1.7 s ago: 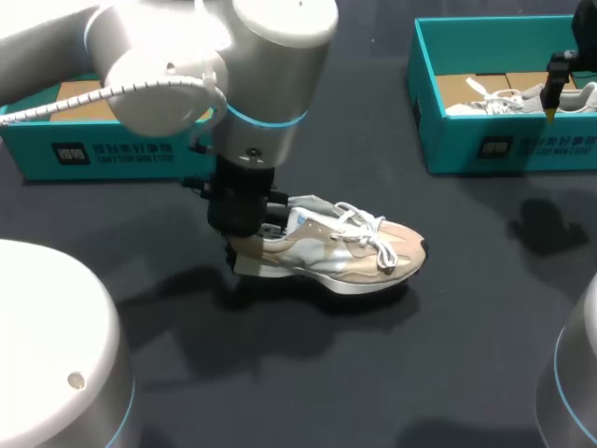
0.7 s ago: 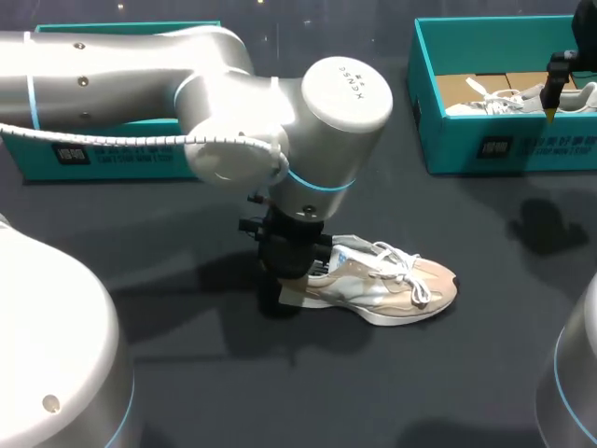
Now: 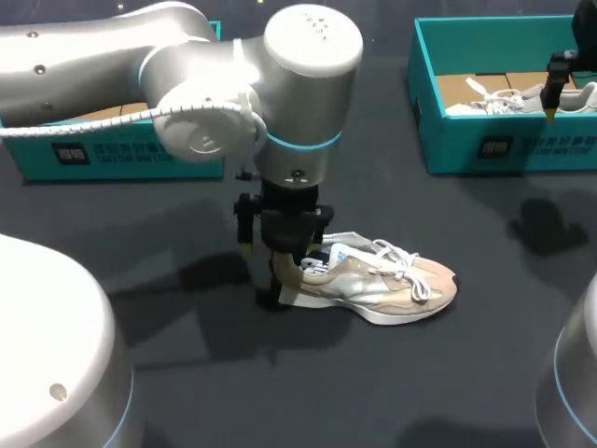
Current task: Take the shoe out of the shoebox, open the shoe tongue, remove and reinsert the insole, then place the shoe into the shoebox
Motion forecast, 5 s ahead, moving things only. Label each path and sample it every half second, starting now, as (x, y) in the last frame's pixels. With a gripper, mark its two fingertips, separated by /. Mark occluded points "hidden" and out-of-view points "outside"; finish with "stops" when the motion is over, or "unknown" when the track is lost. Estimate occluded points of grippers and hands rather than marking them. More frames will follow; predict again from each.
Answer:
robot's left gripper: (299, 252)/(255, 250) (274, 225)/(219, 236) (260, 226)/(207, 247) (241, 222)/(201, 257) (227, 221)/(195, 258) (214, 227)/(189, 267) (214, 235)/(201, 274) (215, 235)/(203, 274) (221, 236)/(214, 276) (222, 241)/(216, 281) (231, 245)/(226, 285)

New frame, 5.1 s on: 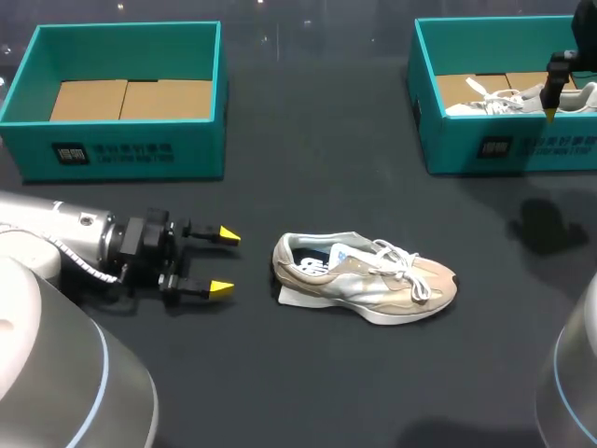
robot's left gripper: (236, 246)/(231, 287) (258, 250)/(252, 290) (271, 252)/(266, 292) (281, 253)/(277, 293) (290, 251)/(286, 290) (301, 253)/(297, 292) (308, 257)/(302, 296) (313, 257)/(308, 296) (311, 259)/(308, 296) stops

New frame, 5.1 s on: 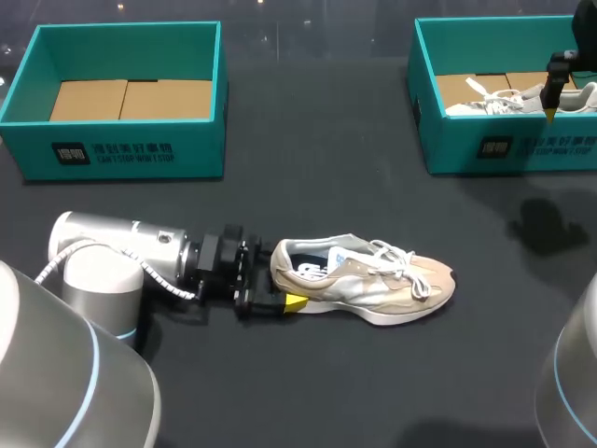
robot's right gripper: (548, 120)/outside (548, 120)/outside (474, 139)/(532, 137) (389, 160)/(446, 162) (365, 163)/(421, 164) (328, 201)/(384, 204) (301, 226)/(356, 227) (298, 251)/(353, 245) (304, 265)/(356, 254) (316, 262)/(367, 252) (330, 269)/(380, 259)

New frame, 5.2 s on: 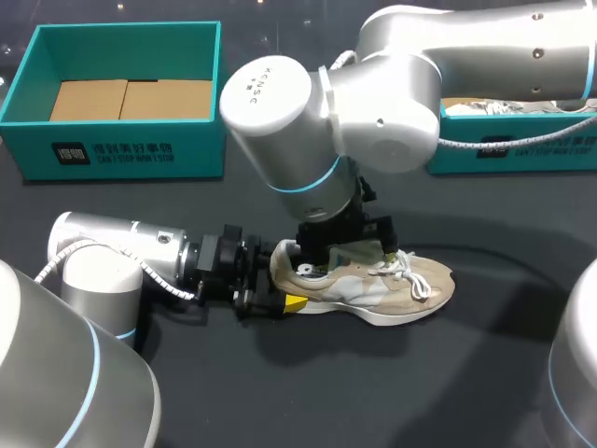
robot's right gripper: (334, 268)/(384, 260) (351, 260)/(403, 254) (357, 262)/(409, 261) (355, 268)/(389, 269) (366, 269)/(377, 269) (399, 266)/(401, 266) (424, 266)/(426, 266) (428, 271)/(430, 271) (438, 281)/(440, 281) (443, 283)/(463, 286) (438, 256)/(463, 257)

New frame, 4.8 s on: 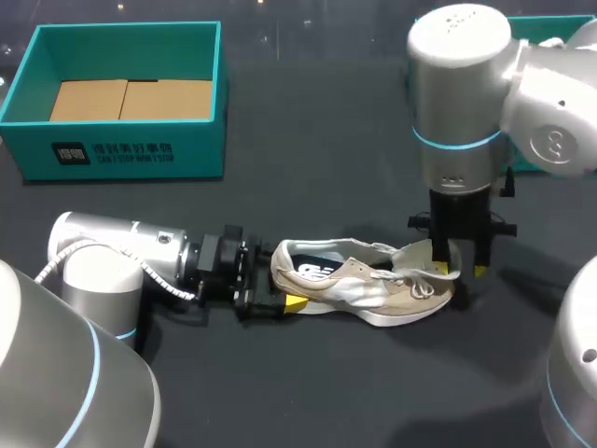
robot's right gripper: (449, 273)/(472, 276) (408, 221)/(422, 218) (348, 215)/(349, 215) (326, 224)/(326, 224) (327, 243)/(327, 243) (323, 257)/(323, 257) (327, 259)/(327, 259) (328, 265)/(328, 265) (339, 278)/(339, 278) (358, 283)/(360, 274) (354, 287)/(356, 270)

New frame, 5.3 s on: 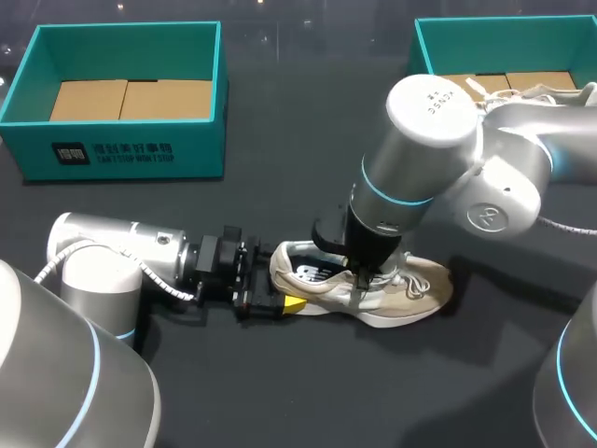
black insole with white logo: (356, 283) (357, 283) (359, 277) (361, 270) (350, 264) (330, 258) (330, 258) (330, 258) (330, 258) (328, 259) (316, 249)
robot's right gripper: (348, 291)/(350, 274) (348, 297)/(349, 295) (351, 294)/(351, 291) (362, 276)/(361, 273) (338, 257)/(336, 254) (320, 253)/(316, 236) (330, 256)/(326, 228) (316, 255)/(315, 237) (309, 256)/(309, 240) (302, 250)/(302, 248) (288, 238)/(288, 235)

